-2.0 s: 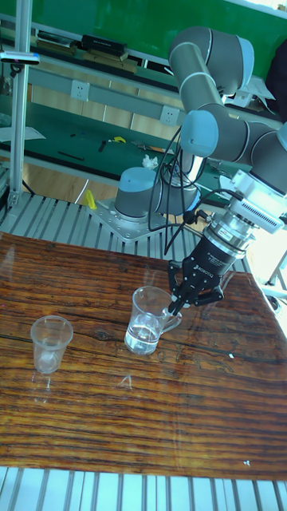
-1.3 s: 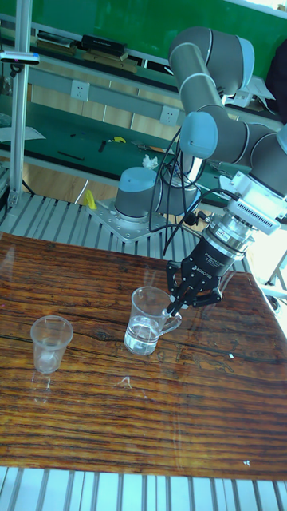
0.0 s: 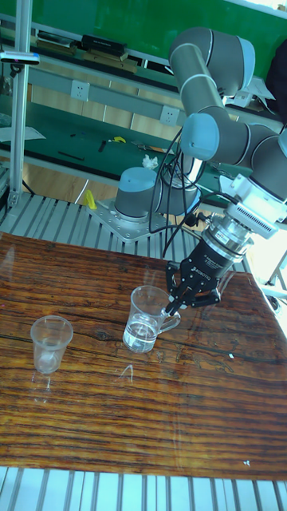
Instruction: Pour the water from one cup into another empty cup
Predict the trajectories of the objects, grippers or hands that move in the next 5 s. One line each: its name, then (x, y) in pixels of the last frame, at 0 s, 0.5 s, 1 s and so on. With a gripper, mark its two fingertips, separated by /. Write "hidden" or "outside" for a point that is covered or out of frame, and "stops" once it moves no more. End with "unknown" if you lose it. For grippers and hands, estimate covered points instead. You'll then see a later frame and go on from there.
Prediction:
black two-finger gripper: (167, 311)/(171, 314) (167, 309)/(176, 315) (166, 306)/(179, 314) (167, 299)/(180, 306) (172, 294)/(184, 298) (189, 297)/(202, 295) (192, 299)/(199, 294) (194, 301)/(197, 295) (196, 308)/(197, 300) (197, 315)/(197, 305) (197, 321)/(195, 310)

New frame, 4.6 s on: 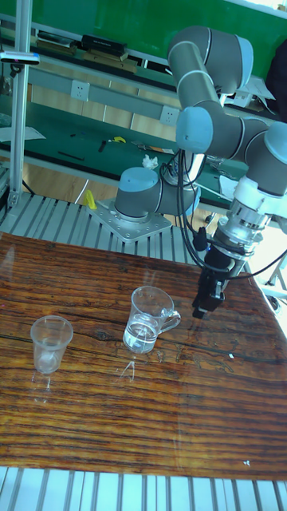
black two-finger gripper: (198, 317)/(197, 306) (196, 322)/(195, 311) (195, 326)/(193, 315) (194, 330)/(191, 319) (190, 337)/(187, 325) (186, 331)/(184, 319) (185, 329)/(183, 318) (185, 328)/(181, 316) (185, 327)/(180, 315) (183, 328)/(177, 315) (181, 328)/(175, 316)

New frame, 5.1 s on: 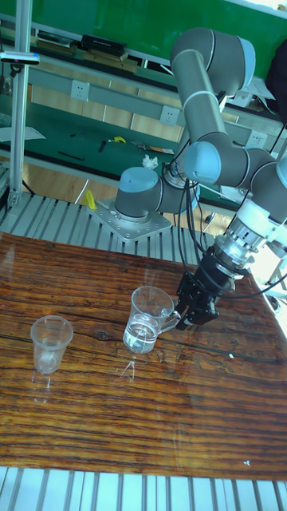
black two-finger gripper: (180, 328)/(174, 316) (179, 329)/(172, 316) (176, 328)/(170, 316) (174, 328)/(167, 315) (173, 327)/(166, 315) (172, 326)/(166, 314) (172, 326)/(168, 316) (173, 326)/(169, 319) (173, 326)/(170, 321) (173, 324)/(170, 319) (172, 322)/(170, 317)

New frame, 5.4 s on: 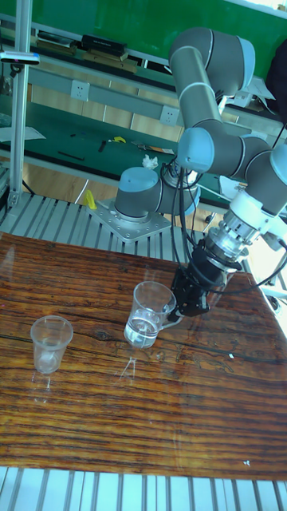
clear glass mug with water: (150, 314) (150, 312) (149, 309) (140, 310) (130, 312) (124, 312) (122, 311) (119, 310) (116, 310) (119, 312) (122, 314)
black two-finger gripper: (172, 320)/(170, 315) (172, 317)/(170, 312) (172, 313)/(170, 308) (163, 314)/(161, 309) (154, 314)/(153, 309) (149, 315)/(147, 309) (148, 314)/(147, 308) (145, 313)/(144, 308) (142, 313)/(142, 308) (145, 315)/(145, 309) (148, 316)/(148, 311)

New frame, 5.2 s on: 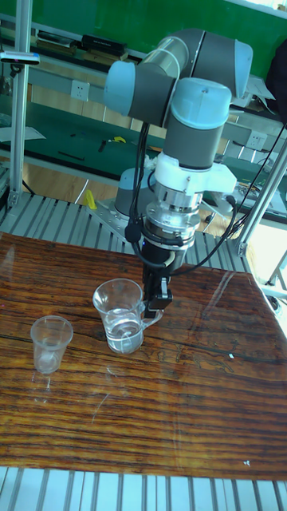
clear glass mug with water: (123, 315) (122, 314) (121, 313) (126, 313) (128, 313) (129, 313) (125, 315) (118, 318) (110, 321) (113, 320) (115, 318)
black two-finger gripper: (149, 317)/(149, 311) (148, 316)/(148, 311) (147, 316)/(147, 310) (152, 316)/(151, 310) (155, 316)/(154, 310) (156, 316)/(155, 311) (152, 318)/(151, 312) (145, 320)/(145, 314) (139, 322)/(138, 315) (140, 319)/(139, 313) (142, 316)/(141, 310)

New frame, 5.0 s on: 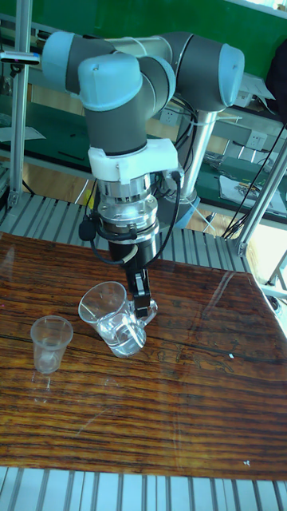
clear glass mug with water: (115, 318) (111, 318) (107, 318) (103, 318) (98, 317) (97, 320) (97, 320) (97, 318) (97, 316) (97, 318) (96, 319)
black two-finger gripper: (142, 316)/(141, 310) (137, 315)/(137, 309) (133, 314)/(133, 308) (129, 314)/(128, 308) (124, 314)/(124, 308) (123, 317)/(123, 311) (123, 317)/(123, 311) (123, 315)/(123, 308) (122, 312)/(122, 306) (121, 313)/(121, 307) (120, 313)/(120, 308)

